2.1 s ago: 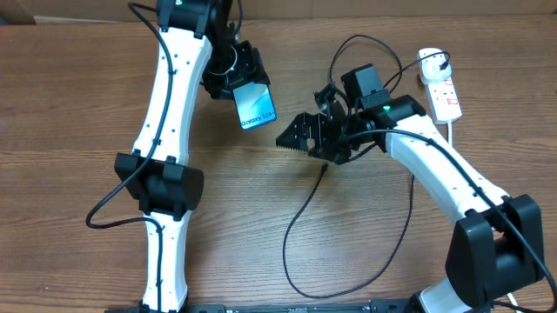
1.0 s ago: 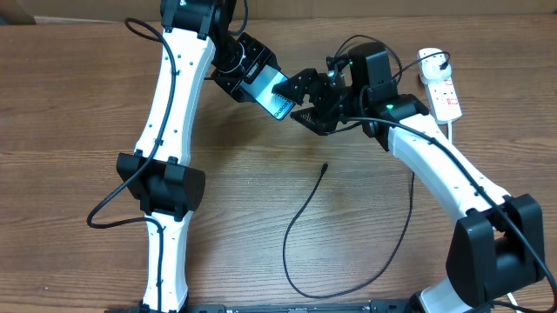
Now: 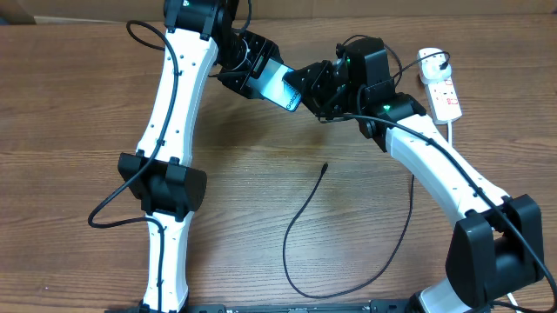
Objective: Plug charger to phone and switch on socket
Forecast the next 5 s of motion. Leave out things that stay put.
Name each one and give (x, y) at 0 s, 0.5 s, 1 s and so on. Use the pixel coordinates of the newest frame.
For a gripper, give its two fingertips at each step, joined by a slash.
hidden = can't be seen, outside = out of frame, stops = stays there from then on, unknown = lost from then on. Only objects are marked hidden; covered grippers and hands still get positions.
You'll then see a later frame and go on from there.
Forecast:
Galaxy smartphone: (272, 82) (273, 81) (272, 79) (269, 78) (269, 76) (270, 75) (273, 71) (277, 64) (277, 57) stops
robot's left gripper: (264, 93)/(278, 66) (265, 92)/(278, 65) (264, 91)/(276, 64) (260, 90)/(273, 63) (260, 89)/(273, 63) (261, 88)/(273, 61) (261, 85)/(279, 48) (213, 56)/(237, 22) (162, 63)/(198, 39) (145, 110)/(188, 90) (228, 89)/(245, 70)
robot's right gripper: (287, 81)/(293, 90) (284, 84)/(290, 92) (284, 83)/(289, 88) (280, 84)/(285, 89) (281, 86)/(284, 88) (281, 84)/(282, 85) (283, 82)/(283, 82) (291, 70)/(291, 70) (291, 69)/(291, 69) (288, 68)/(288, 68) (284, 69)/(284, 69)

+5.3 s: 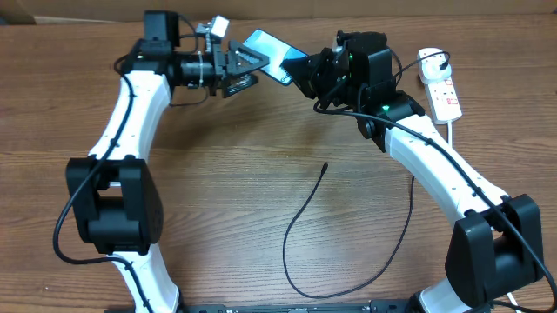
Galaxy smartphone: (275, 57) (276, 54) (281, 51) (276, 52) (274, 52) (273, 53) (271, 53) (269, 52) (266, 51) (261, 53) (254, 61)
robot's left gripper: (260, 77)/(268, 61) (267, 75)/(275, 52) (265, 65)/(271, 44) (264, 61)/(269, 42) (265, 58)/(267, 44) (265, 54)/(267, 44) (265, 53)/(266, 45) (265, 51)/(266, 47) (264, 49)/(264, 48) (263, 49)/(263, 48) (253, 55)/(253, 55)
robot's right gripper: (286, 68)/(286, 68) (282, 66)/(282, 66) (286, 64)/(286, 64) (281, 64)/(281, 64) (279, 65)/(279, 65) (278, 65)/(278, 65) (275, 65)/(275, 66) (275, 65)/(275, 65) (275, 65)/(275, 65) (267, 58)/(273, 80) (275, 66)/(299, 92)

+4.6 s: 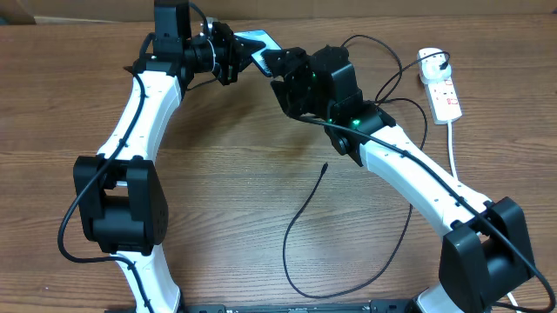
Galaxy smartphone: (260, 53) (252, 63) (255, 79) (231, 76) (252, 69) (259, 72) (265, 78) stops
robot's left gripper: (263, 49)/(263, 48) (247, 59)/(247, 59) (256, 73)/(256, 73) (230, 66)/(230, 66) (254, 59)/(254, 59) (261, 64)/(261, 64) (265, 70)/(265, 70) stops
robot's right gripper: (266, 58)/(275, 85) (277, 77)/(304, 97) (318, 148)/(359, 155) (333, 147)/(375, 158) (333, 156)/(374, 167) (340, 155)/(369, 167) (335, 168)/(358, 178) (331, 170)/(349, 178) (332, 171)/(346, 179) (324, 163)/(337, 171) (317, 170)/(328, 176)

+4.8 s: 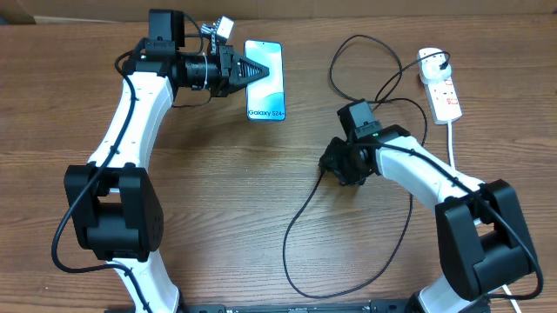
black charging cable plug: (325, 168) (325, 168) (325, 168) (325, 168) (321, 169) (311, 173) (299, 174) (288, 172) (284, 159) (281, 142) (279, 126)
robot's right gripper: (323, 166)/(335, 173) (320, 170)/(330, 176) (321, 171)/(328, 175) (323, 173)/(325, 174) (322, 174)/(323, 175) (311, 179)/(311, 179) (296, 178)/(296, 178) (287, 179)/(287, 179) (285, 164)/(285, 164) (281, 145)/(281, 145) (278, 131)/(278, 131)

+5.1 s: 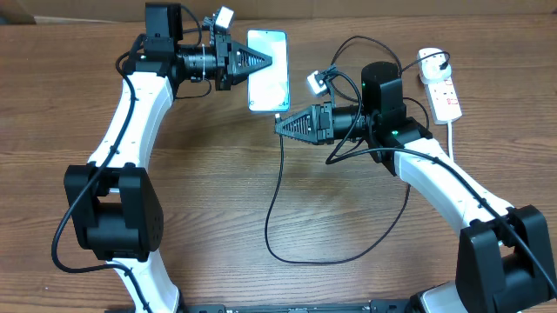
Galaxy smartphone: (268, 70) (268, 67) (268, 63) stops
black charging cable plug: (278, 123) (277, 118) (275, 113) (273, 109) stops
robot's right gripper: (278, 129)/(278, 129) (273, 127)/(273, 127) (272, 118)/(272, 118) (273, 115)/(273, 115) (273, 115)/(273, 115) (272, 113)/(272, 113) (273, 113)/(273, 113) (266, 117)/(266, 117) (267, 116)/(267, 116) (270, 113)/(270, 113) (270, 113)/(270, 113)

